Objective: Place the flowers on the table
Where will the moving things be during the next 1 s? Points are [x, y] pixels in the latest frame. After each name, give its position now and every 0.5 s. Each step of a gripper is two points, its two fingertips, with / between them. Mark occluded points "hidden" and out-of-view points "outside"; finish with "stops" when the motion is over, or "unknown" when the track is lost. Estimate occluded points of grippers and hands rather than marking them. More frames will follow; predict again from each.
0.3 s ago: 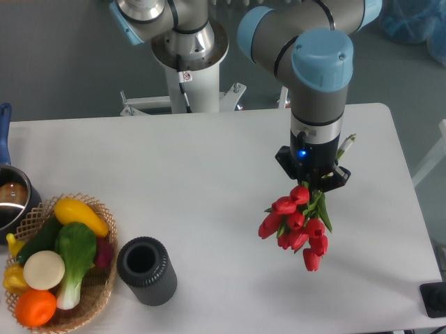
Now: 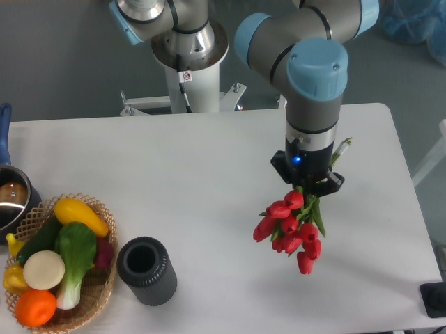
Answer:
red tulip bouquet: [298, 214] [264, 216] [236, 216]
robot gripper: [303, 191]/[315, 197] [270, 193]/[282, 200] [242, 196]/[252, 202]

